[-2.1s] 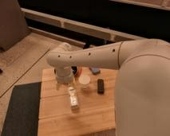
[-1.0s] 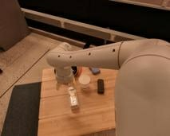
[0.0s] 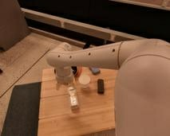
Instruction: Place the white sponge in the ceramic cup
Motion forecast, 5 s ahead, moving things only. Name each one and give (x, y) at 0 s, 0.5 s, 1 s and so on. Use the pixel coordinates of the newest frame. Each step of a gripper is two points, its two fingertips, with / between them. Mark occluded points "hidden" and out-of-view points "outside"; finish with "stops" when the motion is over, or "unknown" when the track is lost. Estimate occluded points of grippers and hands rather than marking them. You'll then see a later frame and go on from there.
robot's right gripper: (59, 89)/(76, 87) (59, 81)/(75, 80) (70, 77)/(84, 76) (70, 77)/(85, 76) (77, 77)/(91, 74) (80, 68)/(92, 64) (81, 66)/(93, 62) (84, 68)/(96, 64) (89, 62)/(101, 59) (91, 59)/(102, 56) (92, 59)/(104, 56)

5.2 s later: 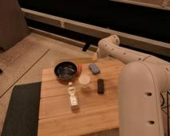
blue-grey sponge: (94, 69) (94, 69) (94, 69) (95, 69) (94, 68) (94, 64) (92, 59) (90, 55) (86, 55) (83, 56) (81, 56)
robot's right gripper: (93, 61)/(104, 57) (90, 65)/(100, 62) (90, 68)/(100, 65) (90, 69)/(99, 67) (93, 67)/(94, 66) (93, 63)/(94, 63) (92, 56)/(93, 56) (89, 53)/(90, 53) (85, 54)/(86, 53) (83, 55)/(84, 54) (80, 54)/(81, 54)

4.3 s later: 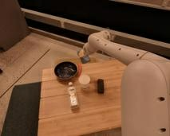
blue-grey sponge: (83, 56) (82, 56) (81, 57) (80, 59) (80, 62) (81, 66) (82, 68) (80, 69) (80, 70) (80, 70) (80, 71)
robot's right gripper: (83, 55)/(84, 54) (83, 55)/(84, 54) (78, 52)/(79, 52) (79, 55)/(80, 55) (79, 61)/(80, 61) (81, 65)/(82, 65) (81, 66)/(82, 66) (78, 67)/(79, 67) (79, 67)/(80, 67) (79, 68)/(80, 67) (79, 69)/(80, 69)

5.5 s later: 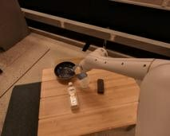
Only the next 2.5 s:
blue-grey sponge: (80, 72) (80, 73) (80, 74) (81, 75) stops
robot's right gripper: (79, 70)/(80, 70) (79, 70)/(80, 70) (79, 71)/(80, 71) (80, 72)/(81, 72) (78, 74)/(82, 71) (78, 75)/(83, 72)

